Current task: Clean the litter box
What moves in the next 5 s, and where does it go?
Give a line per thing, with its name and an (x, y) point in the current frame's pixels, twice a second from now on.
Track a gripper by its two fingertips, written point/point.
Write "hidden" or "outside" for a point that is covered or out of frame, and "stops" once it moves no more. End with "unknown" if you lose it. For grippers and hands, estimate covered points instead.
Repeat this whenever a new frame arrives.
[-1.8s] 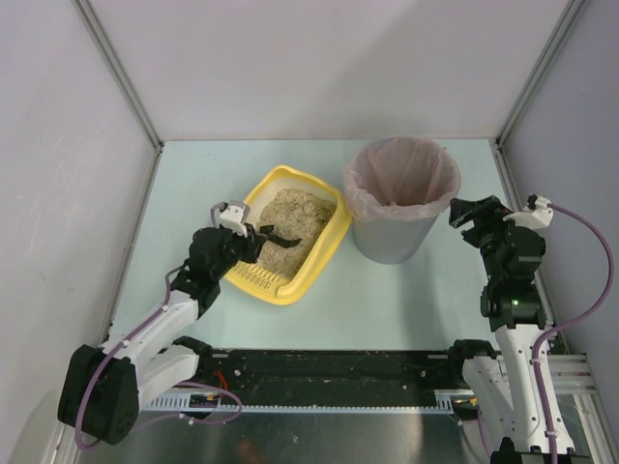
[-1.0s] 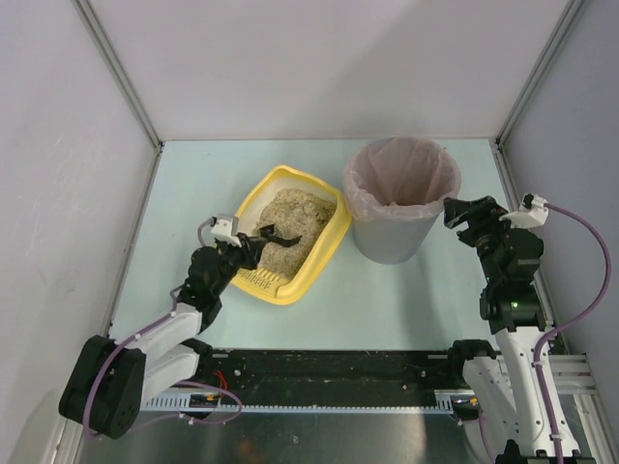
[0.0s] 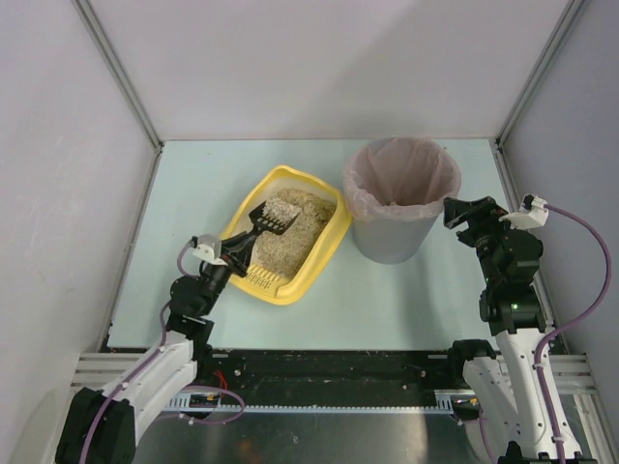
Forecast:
black slotted litter scoop: (269, 220) (267, 217) (264, 212) (263, 207) (262, 207) (260, 210) (262, 214) (263, 212) (274, 194) (305, 168) (361, 163)
small beige litter clump: (279, 208) (277, 204) (273, 199) (269, 196) (267, 197) (265, 201) (266, 206) (268, 206) (281, 188) (317, 162) (376, 161)
robot's left gripper: (248, 232)/(254, 235) (243, 229)/(249, 231) (240, 227)/(246, 230) (240, 228)/(246, 231) (236, 228)/(242, 231) (235, 230)/(242, 232) (236, 228)/(242, 230) (234, 223)/(241, 225) (241, 200)/(247, 204) (268, 165)/(274, 170) (334, 149)/(338, 156)

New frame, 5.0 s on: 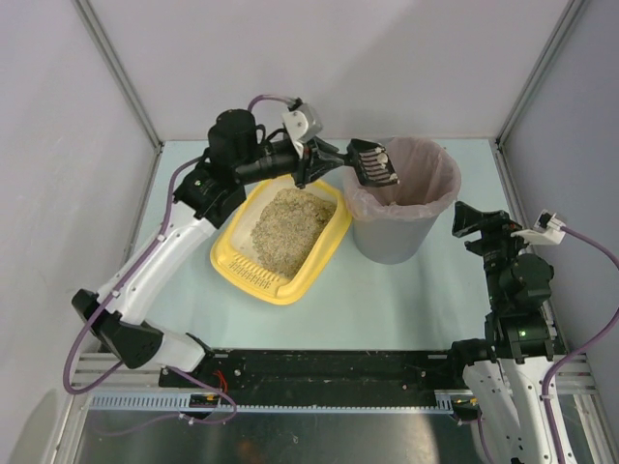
black slotted litter scoop: (367, 162) (374, 154) (373, 160) (372, 159) (341, 138) (283, 155) (272, 200) (272, 226) (280, 230) (285, 230) (285, 233)
small beige litter clump: (381, 160) (391, 146) (397, 195) hidden hidden hidden hidden hidden hidden hidden hidden
robot's left gripper: (339, 152)/(342, 159) (353, 153)/(355, 162) (361, 165)/(361, 174) (360, 163)/(361, 172) (319, 133)/(324, 141) (254, 157)/(260, 162) (250, 195)/(255, 198) (255, 214)/(260, 217) (267, 217)/(272, 221) (272, 217)/(277, 220) (270, 224)/(276, 227)

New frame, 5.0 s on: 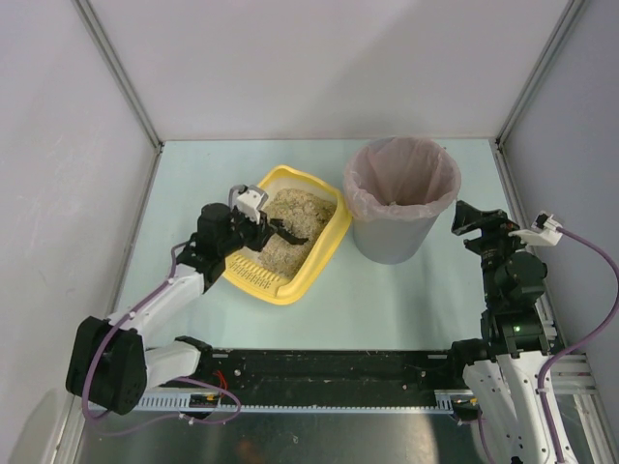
black slotted litter scoop: (285, 233) (282, 233) (278, 234) (273, 228) (267, 219) (263, 211) (262, 207) (262, 208) (262, 209) (267, 212) (269, 206)
robot's left gripper: (270, 225)/(276, 228) (269, 231)/(274, 234) (266, 235)/(271, 238) (259, 234)/(264, 237) (244, 235)/(250, 238) (236, 229)/(242, 233) (235, 228)/(241, 232) (235, 228)/(240, 231) (232, 229)/(237, 232) (239, 233)/(244, 235) (236, 219)/(241, 222)

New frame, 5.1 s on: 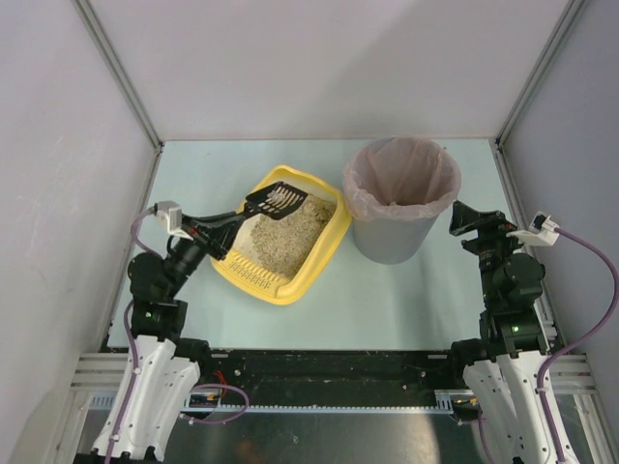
black slotted litter scoop: (271, 203) (315, 191) (357, 177) (362, 176) (368, 175) (373, 171) (367, 154) (319, 149) (279, 204) (272, 228) (278, 229)
small beige litter clump: (277, 196) (323, 184) (365, 171) (376, 181) (388, 192) (398, 201) hidden hidden hidden hidden hidden
robot's left gripper: (237, 213)/(242, 215) (269, 190)/(274, 194) (326, 171)/(331, 175) (348, 159)/(353, 166) (357, 169)/(359, 178) (362, 174)/(363, 183) (359, 156)/(362, 165) (289, 148)/(296, 155) (258, 207)/(264, 210) (257, 223)/(262, 226) (265, 218)/(271, 221)

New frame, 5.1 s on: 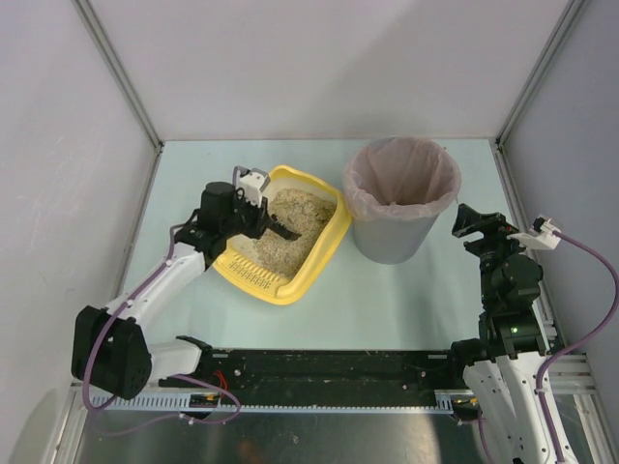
black slotted litter scoop: (280, 228) (284, 227) (287, 227) (289, 227) (292, 230) (295, 232) (289, 221) (276, 204) (267, 201) stops
robot's left gripper: (267, 218)/(272, 221) (271, 222)/(277, 224) (274, 224)/(279, 226) (278, 228)/(283, 229) (278, 234)/(283, 236) (278, 242)/(282, 244) (269, 234)/(274, 237) (245, 222)/(251, 225) (240, 223)/(247, 226) stops
robot's right gripper: (463, 204)/(486, 218) (462, 204)/(484, 218) (459, 203)/(481, 217) (459, 202)/(480, 215) (456, 200)/(476, 213) stops

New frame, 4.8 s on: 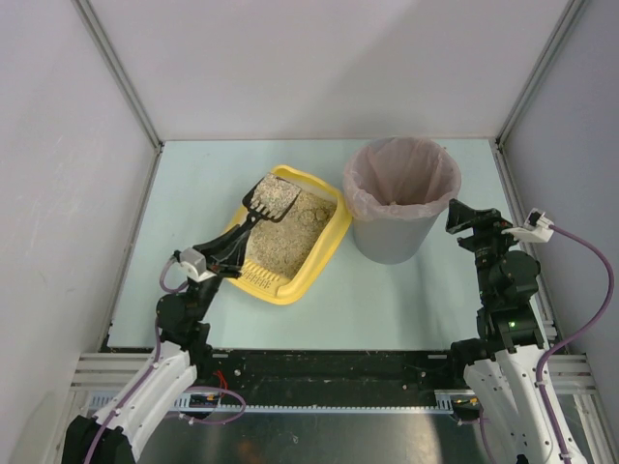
black slotted litter scoop: (266, 206) (265, 204) (263, 205) (266, 209) (262, 207) (263, 207) (262, 209) (264, 213) (267, 217) (270, 221) (272, 225)
robot's left gripper: (240, 225)/(246, 229) (238, 226)/(244, 230) (235, 227)/(241, 230) (238, 229)/(243, 233) (234, 229)/(240, 232) (235, 228)/(240, 231) (236, 229)/(242, 232) (235, 231)/(241, 233) (242, 234)/(247, 237) (244, 236)/(250, 239) (247, 239)/(253, 242)

